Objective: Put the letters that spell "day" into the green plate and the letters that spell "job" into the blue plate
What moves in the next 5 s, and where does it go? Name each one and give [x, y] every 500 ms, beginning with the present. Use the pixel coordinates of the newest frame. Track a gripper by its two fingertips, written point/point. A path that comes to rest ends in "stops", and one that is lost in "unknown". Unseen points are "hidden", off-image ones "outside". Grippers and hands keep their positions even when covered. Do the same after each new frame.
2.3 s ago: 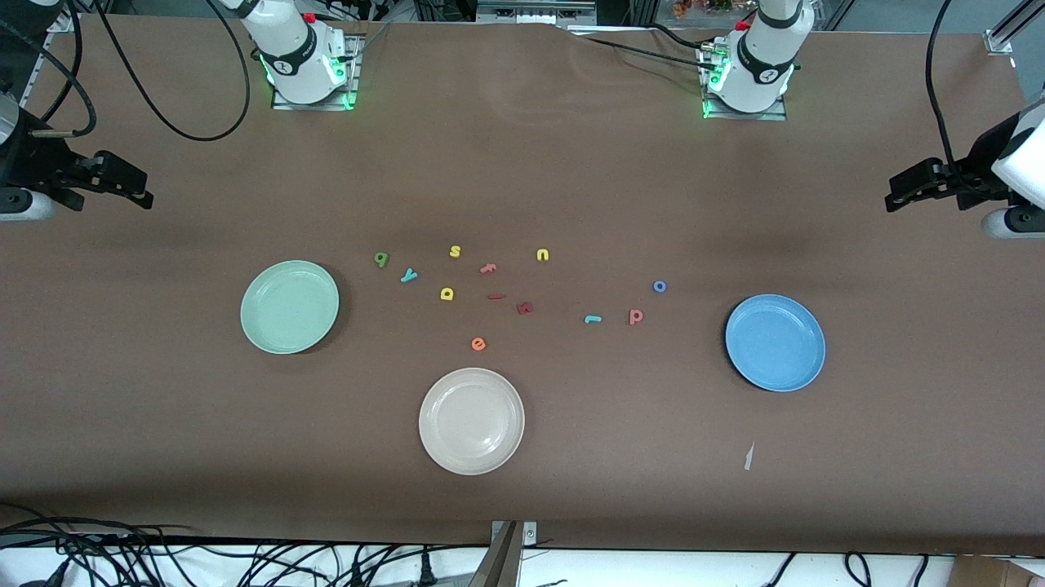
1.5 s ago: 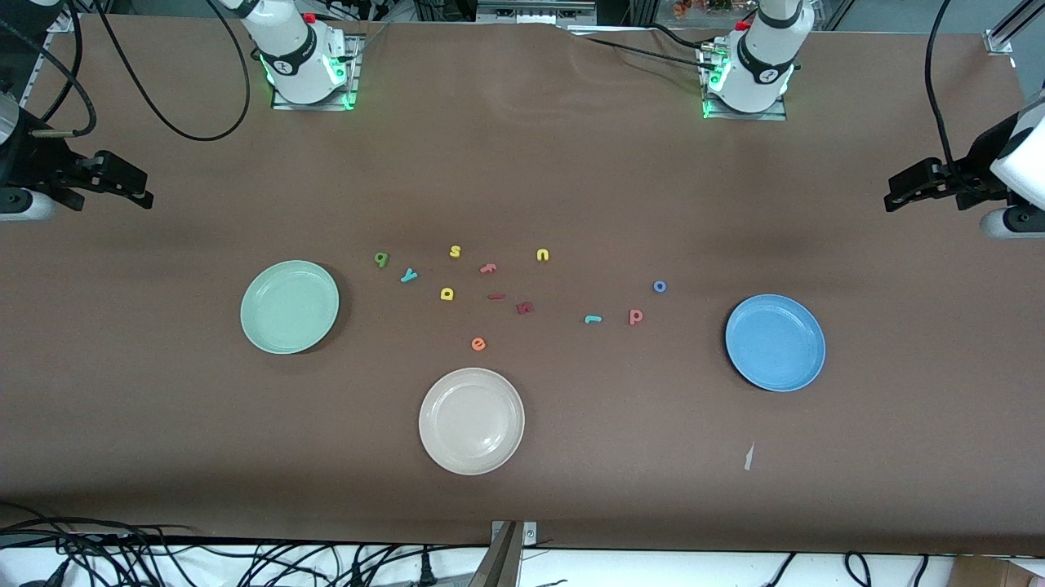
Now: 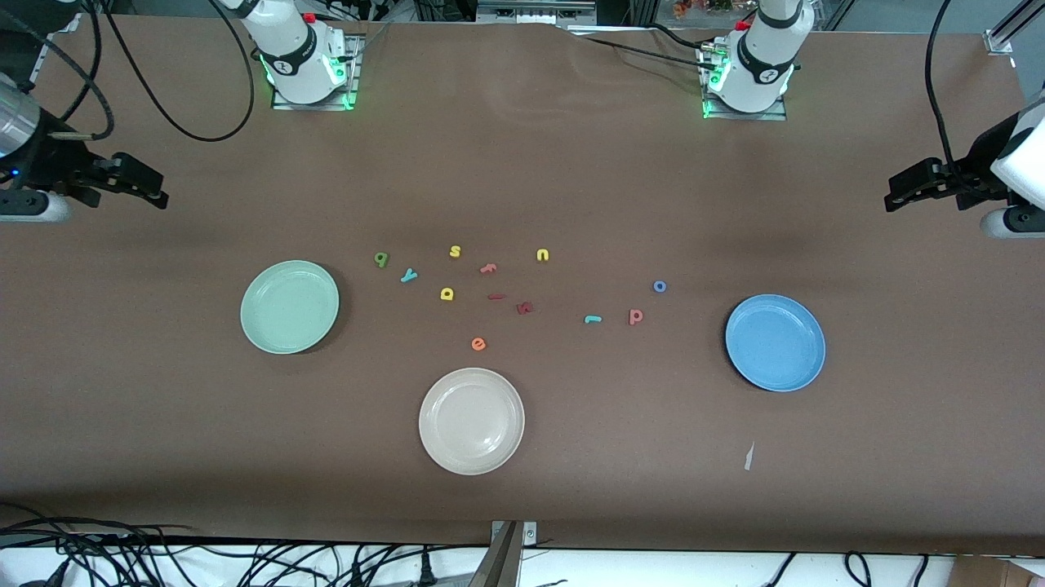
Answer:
green letter d: [380, 259] [380, 259] [380, 259] [380, 259] [380, 259] [380, 259] [378, 260] [369, 263] [360, 265] [336, 271] [307, 280]
robot's left gripper: [885, 206]/[951, 204] [886, 206]/[952, 204] [886, 206]/[952, 204] [872, 204]/[938, 205] [848, 219]/[914, 223] [789, 261]/[847, 267] [728, 271]/[778, 281] [681, 267]/[725, 279] [646, 283]/[689, 294] [624, 300]/[665, 311] [623, 318]/[663, 331]
robot's right gripper: [102, 201]/[164, 203] [168, 191]/[226, 203] [246, 192]/[296, 212] [284, 197]/[330, 216] [318, 216]/[360, 232] [337, 238]/[377, 256] [362, 250]/[396, 265] [367, 251]/[393, 263] [376, 259]/[386, 263] [327, 264]/[339, 268] [290, 274]/[309, 279]

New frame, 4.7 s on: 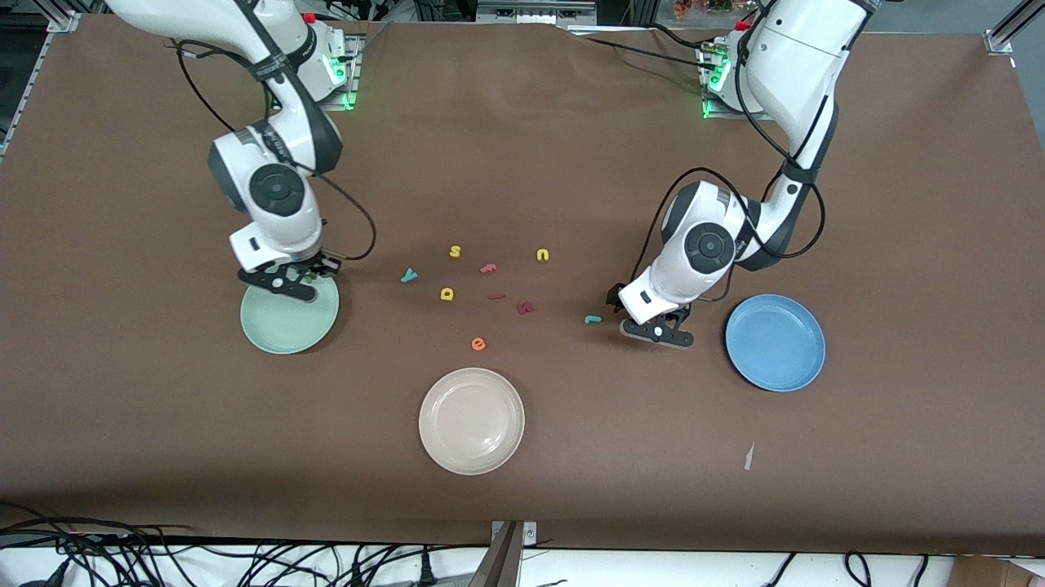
teal letter y: [408, 276] [408, 276] [408, 276] hidden hidden hidden hidden [322, 303] stops
robot's left gripper: [616, 308]/[657, 318] [618, 315]/[658, 328] [612, 309]/[650, 323] [620, 313]/[652, 324] [622, 313]/[651, 323] [627, 314]/[640, 318] [637, 320]/[650, 325] [706, 322]/[720, 327] [751, 318]/[766, 325] [747, 320]/[770, 330] [695, 306]/[724, 319]
robot's right gripper: [300, 271]/[312, 274] [295, 271]/[325, 281] [369, 264]/[397, 291] [399, 266]/[419, 294] [410, 277]/[416, 285] [384, 279]/[391, 286] [303, 282]/[314, 288] [309, 269]/[338, 290] [389, 270]/[414, 305] [435, 276]/[453, 305] [443, 286]/[451, 298]

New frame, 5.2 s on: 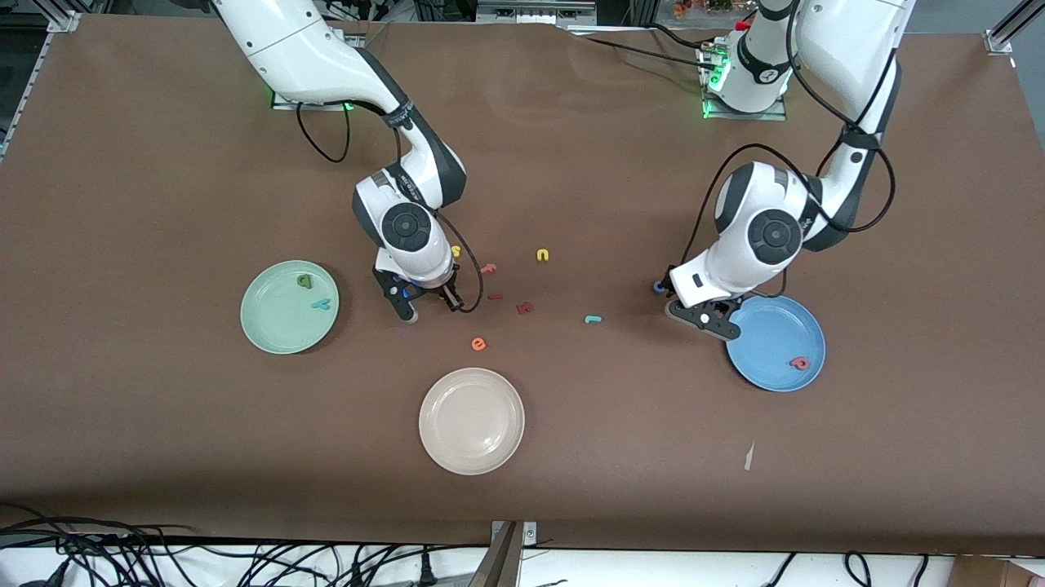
blue letter o: [660, 287] hidden hidden hidden hidden hidden [758, 357] stops
robot's left gripper: [669, 292]/[701, 306] [647, 278]/[679, 290] [642, 274]/[672, 286] [651, 281]/[663, 285] [694, 304]/[707, 308] [749, 311]/[763, 317] [737, 303]/[774, 321] [644, 295]/[678, 314] [589, 292]/[618, 314] [584, 301]/[612, 322] [579, 304]/[605, 325]
robot's right gripper: [444, 287]/[450, 298] [432, 291]/[440, 301] [333, 287]/[345, 296] [258, 280]/[284, 293] [213, 264]/[261, 278] [133, 219]/[195, 229] [125, 241]/[182, 248] [121, 208]/[181, 211] [107, 204]/[167, 210] stops

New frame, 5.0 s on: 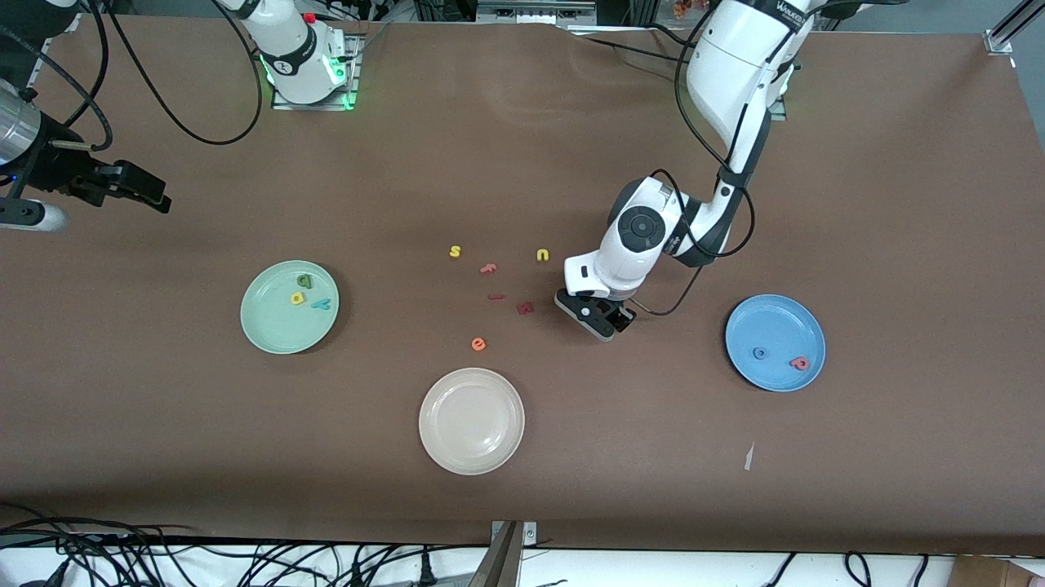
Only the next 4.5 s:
robot's left gripper: [579, 304]/[605, 325] [592, 319]/[598, 324] [611, 333]/[616, 337] [746, 360]/[753, 363] [772, 337]/[785, 344] [772, 310]/[813, 332] [808, 264]/[858, 288] [867, 215]/[926, 242] [926, 166]/[1000, 190] [905, 166]/[976, 182]

